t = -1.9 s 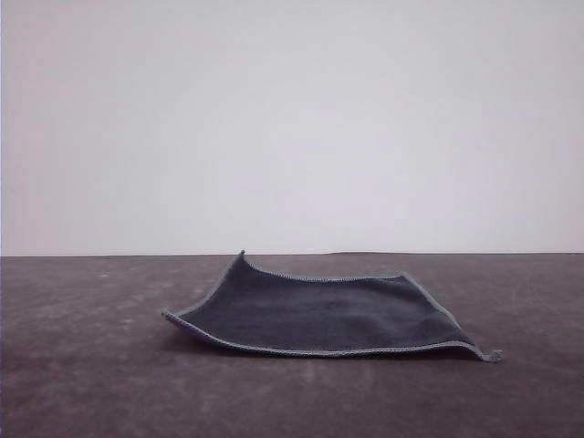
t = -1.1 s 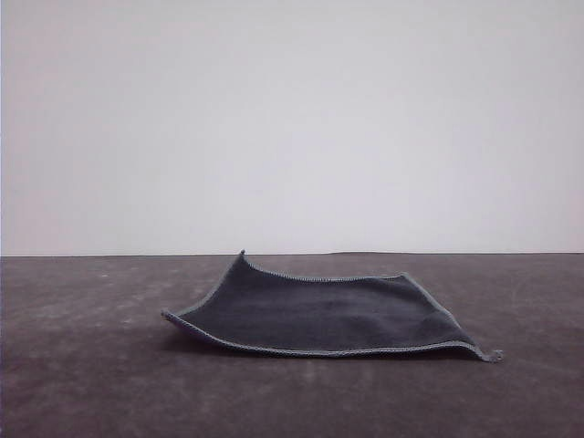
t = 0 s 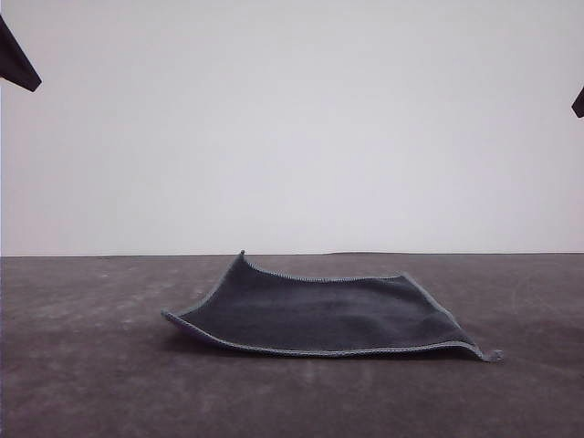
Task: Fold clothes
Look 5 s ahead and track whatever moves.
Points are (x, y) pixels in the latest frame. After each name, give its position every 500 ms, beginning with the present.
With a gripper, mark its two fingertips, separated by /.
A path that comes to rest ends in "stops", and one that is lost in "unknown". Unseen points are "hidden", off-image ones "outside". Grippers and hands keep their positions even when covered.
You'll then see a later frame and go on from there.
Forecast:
purple and grey cloth: (321, 313) (321, 313) (321, 313) (321, 313) (321, 313) (322, 309) (322, 304) (323, 300) (320, 296) (319, 303) (315, 321)
robot's left gripper: outside/(28, 86) (3, 131)/(36, 114) (101, 218)/(131, 200) (176, 272)/(201, 256) (227, 288)/(248, 274) (241, 278)/(259, 265) (244, 275)/(245, 274) (236, 258)/(236, 257) (213, 242)/(213, 242) (189, 277)/(204, 267) (141, 194)/(181, 159)
robot's right gripper: (575, 109)/outside (562, 137)/outside (474, 220)/(508, 248) (416, 266)/(448, 295) (380, 267)/(405, 293) (377, 272)/(387, 283) (383, 277)/(383, 277) (387, 248)/(387, 248) (391, 244)/(391, 244) (407, 255)/(423, 268) (438, 173)/(458, 192)

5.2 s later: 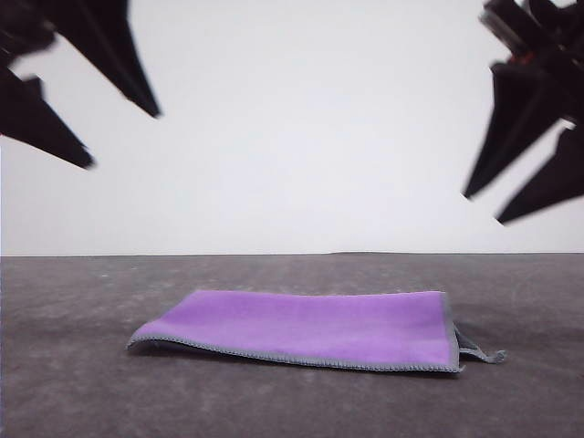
purple and grey cloth: (313, 328) (313, 328) (313, 328) (298, 327) (274, 324) (240, 293) (230, 315) stops
robot's left gripper: (91, 151)/(135, 119) (7, 127)/(52, 95) outside/(23, 83) outside/(24, 82) outside/(24, 82) outside/(24, 83) outside/(24, 83) outside/(22, 84) outside/(22, 85) outside outside
robot's right gripper: (473, 201)/(497, 219) (458, 253)/(509, 293) (411, 294)/(452, 339) (418, 333)/(419, 333) (365, 279)/(365, 280) (236, 205)/(238, 208) (210, 165)/(232, 210) (401, 155)/(434, 176) (490, 168)/(526, 175) (506, 173)/(507, 174) (504, 172)/(505, 172)

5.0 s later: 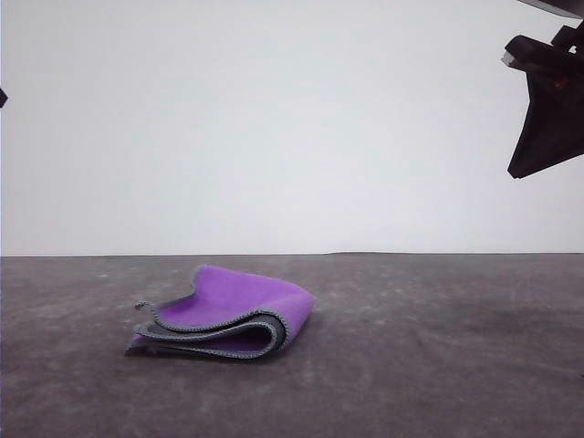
robot's right gripper: (504, 172)/(505, 172) (504, 171)/(505, 172) (503, 169)/(504, 169) (493, 155)/(494, 155) (500, 118)/(501, 118) outside outside stops

